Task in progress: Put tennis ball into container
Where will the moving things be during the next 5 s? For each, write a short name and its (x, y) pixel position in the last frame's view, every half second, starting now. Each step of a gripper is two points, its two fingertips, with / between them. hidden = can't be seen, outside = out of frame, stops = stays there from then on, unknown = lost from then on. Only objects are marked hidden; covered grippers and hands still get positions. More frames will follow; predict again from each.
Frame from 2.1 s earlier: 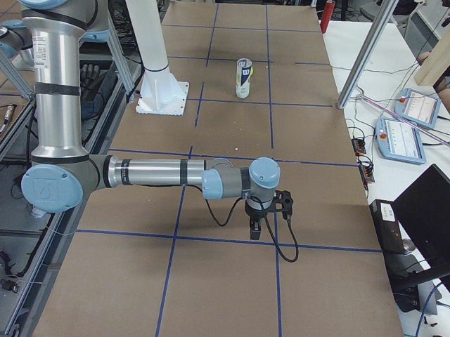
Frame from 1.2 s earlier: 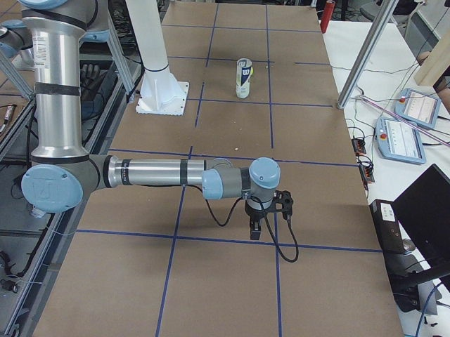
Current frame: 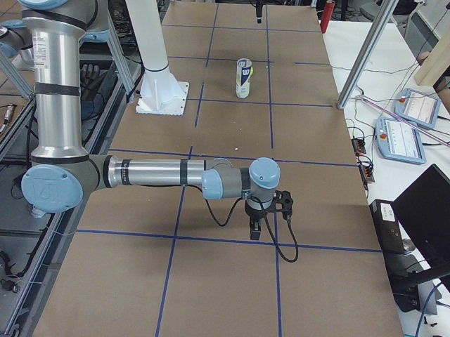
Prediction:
yellow tennis ball: (247, 71) (247, 71) (247, 71) (247, 71) (247, 71) (247, 71) (247, 71) (247, 71) (247, 71) (250, 64) (251, 51)
robot's left gripper: (258, 19)/(257, 25) (254, 36)/(253, 43) (250, 49)/(250, 57) (249, 56)/(250, 64) (247, 62)/(248, 69) (243, 66)/(243, 74) (244, 68)/(244, 76) (245, 68)/(246, 76) (246, 69)/(247, 76) (249, 67)/(249, 72) (251, 47)/(252, 53)

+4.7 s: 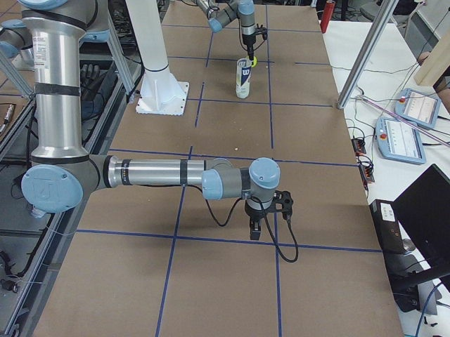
yellow tennis ball: (251, 61) (251, 45) (251, 30) (249, 38) (247, 46) (246, 54) (245, 60) (244, 65) stops
robot's left gripper: (249, 61)/(250, 66) (251, 40)/(253, 46) (249, 29)/(250, 34) (245, 37)/(246, 43) (243, 48)/(244, 54) (245, 53)/(247, 59) (244, 53)/(246, 61) (244, 51)/(246, 60) (249, 43)/(250, 51) (271, 17)/(269, 24) outside/(264, 4)

